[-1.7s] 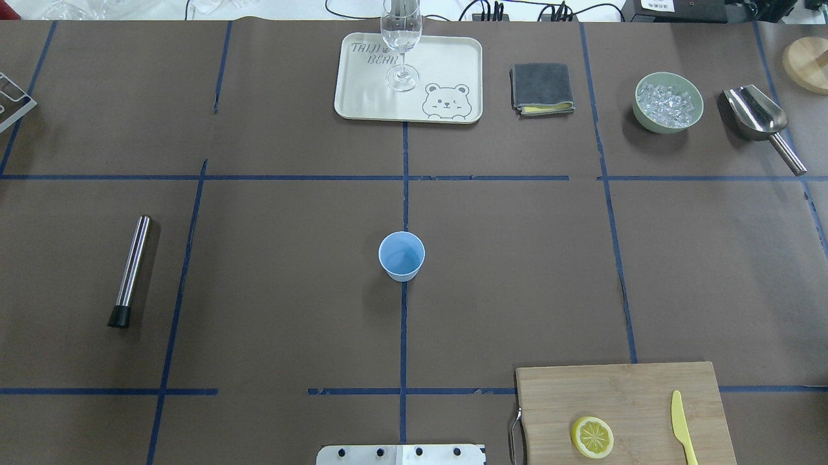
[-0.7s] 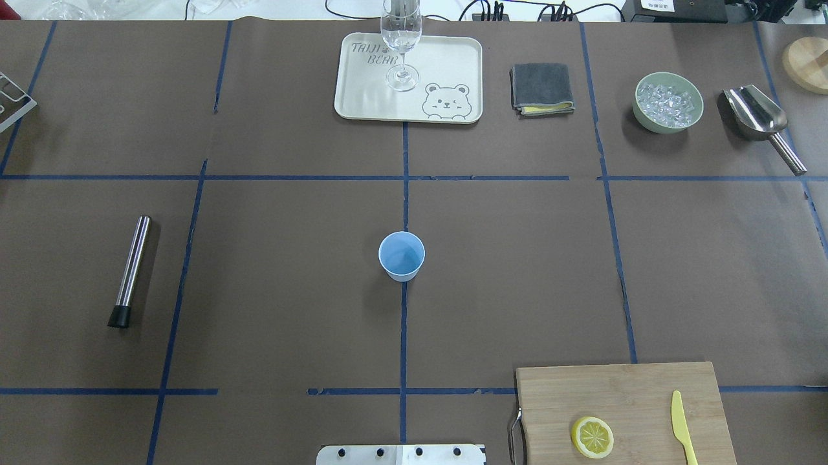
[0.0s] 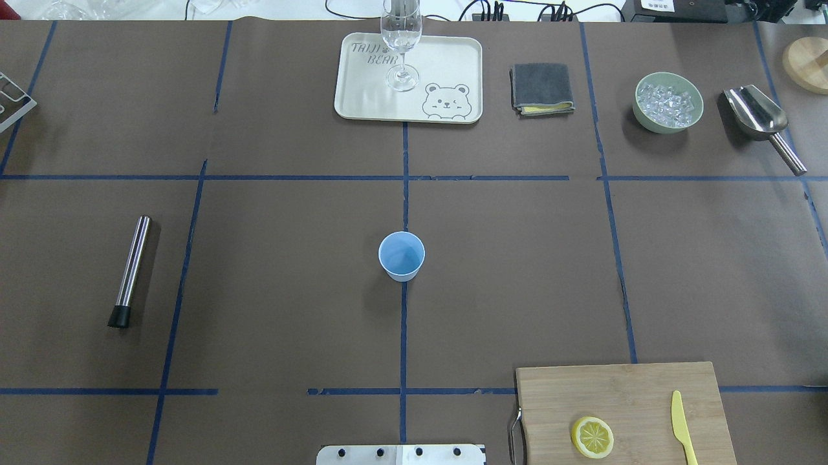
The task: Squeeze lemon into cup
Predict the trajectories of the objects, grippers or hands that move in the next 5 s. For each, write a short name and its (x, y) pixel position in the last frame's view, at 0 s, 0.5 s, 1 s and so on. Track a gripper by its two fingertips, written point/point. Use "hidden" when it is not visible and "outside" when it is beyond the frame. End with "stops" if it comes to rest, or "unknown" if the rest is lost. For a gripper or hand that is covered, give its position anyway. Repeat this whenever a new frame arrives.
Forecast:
lemon slice: (594, 438) (594, 438) (594, 438) (594, 438) (594, 438) (594, 438) (594, 438) (594, 438) (594, 437) (595, 429) (596, 419)
robot's right gripper: outside (748, 246)/(796, 243) (636, 322)/(687, 319) (581, 402)/(635, 399) (567, 442)/(620, 441) (570, 448)/(623, 447) (571, 442)/(621, 441) (574, 437)/(618, 436) (577, 434)/(613, 434) (579, 425)/(612, 426) (583, 418)/(611, 419)

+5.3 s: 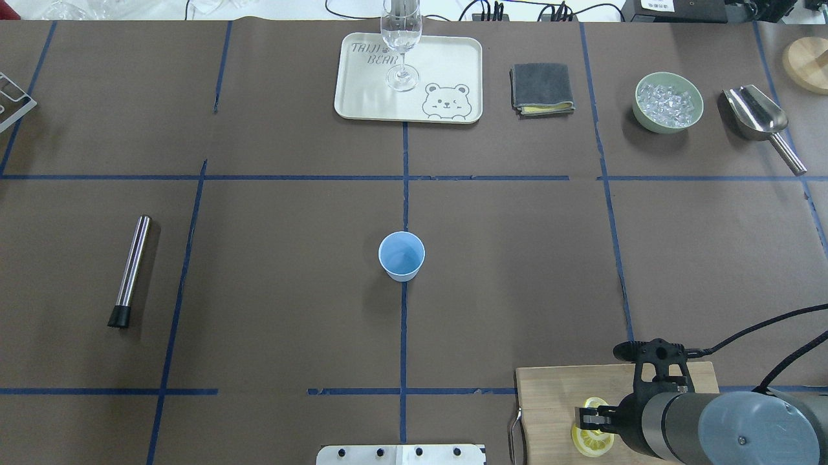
lemon slice: (596, 416) (572, 391) (521, 347) (467, 301) (409, 254) (400, 248) (399, 254) (402, 263) stops
robot's left gripper: outside outside outside outside outside outside outside outside outside outside (68, 217)/(114, 220)
robot's right gripper: (582, 415)/(611, 416) (578, 399)/(608, 402) (527, 355)/(557, 360) (452, 289)/(482, 296) (398, 243)/(428, 252) (384, 236)/(416, 245) (385, 246)/(417, 255) (384, 247)/(420, 257) (388, 241)/(437, 255) (489, 244)/(543, 255) (581, 246)/(635, 247)

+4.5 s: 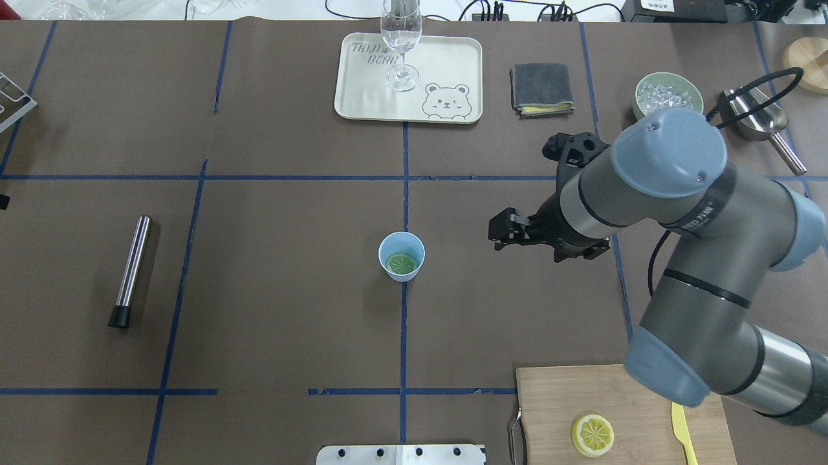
steel muddler with black tip: (131, 271) (131, 271) (131, 271) (131, 271) (130, 272) (134, 270) (183, 243) (257, 202) (341, 189) (390, 203) (399, 203)
robot's left gripper: outside/(7, 203) (77, 220)/(123, 223) (108, 239)/(151, 242) (117, 245)/(151, 247) (123, 250)/(153, 252) (136, 251)/(149, 252) (167, 225)/(180, 227) (260, 171)/(275, 176) (345, 162)/(360, 168) (391, 177)/(406, 184) (397, 167)/(413, 173)
robot's right gripper: (499, 245)/(553, 256) (588, 245)/(642, 246) (604, 245)/(658, 244) (604, 245)/(658, 245) (603, 247)/(657, 247) (603, 247)/(657, 247) (603, 247)/(657, 247) (608, 249)/(662, 250) (621, 245)/(675, 246) (660, 229)/(717, 234) (689, 229)/(745, 233)

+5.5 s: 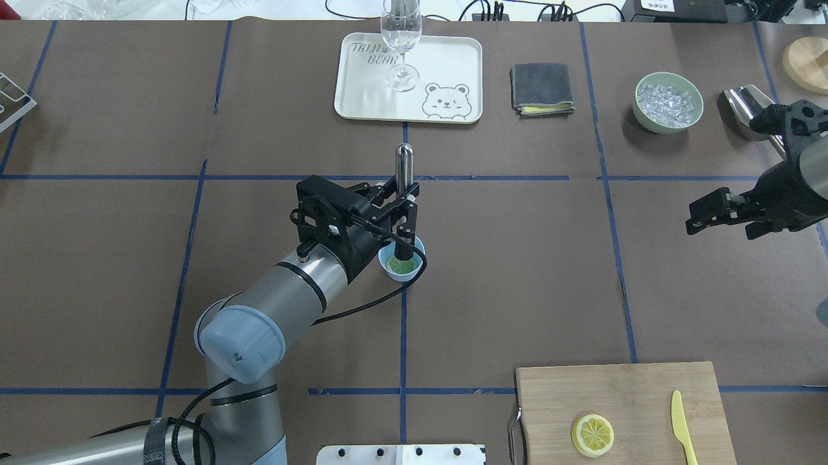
steel muddler with black tip: (404, 203) (403, 216) (403, 227) (411, 225) (415, 204) (375, 196) (287, 212) (171, 245) (117, 263) (116, 268) (127, 270)
robot's left gripper: (401, 180)/(416, 187) (399, 197)/(414, 204) (398, 209)/(413, 216) (408, 209)/(423, 216) (421, 180)/(437, 190) (393, 172)/(406, 184) (304, 188)/(317, 197) (176, 222)/(190, 227) (110, 244)/(124, 247) (118, 245)/(133, 245) (129, 248)/(143, 249)
robot's right gripper: (690, 230)/(746, 234) (690, 230)/(746, 234) (690, 230)/(746, 234) (690, 230)/(746, 234) (690, 229)/(746, 233) (691, 229)/(747, 234) (692, 230)/(748, 234) (697, 233)/(754, 237) (709, 232)/(765, 237) stops

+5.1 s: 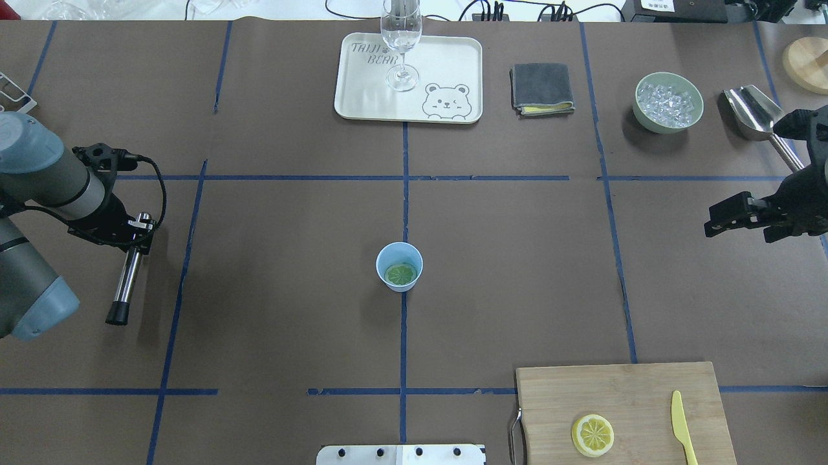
robot's left gripper: (132, 249)/(146, 250) (135, 252)/(149, 253) (130, 252)/(152, 254) (125, 245)/(154, 247) outside/(25, 192) outside outside outside outside outside outside
robot's right gripper: (708, 232)/(764, 237) (708, 232)/(764, 236) (707, 231)/(763, 236) (711, 229)/(766, 234) (789, 214)/outside outside outside outside outside outside outside

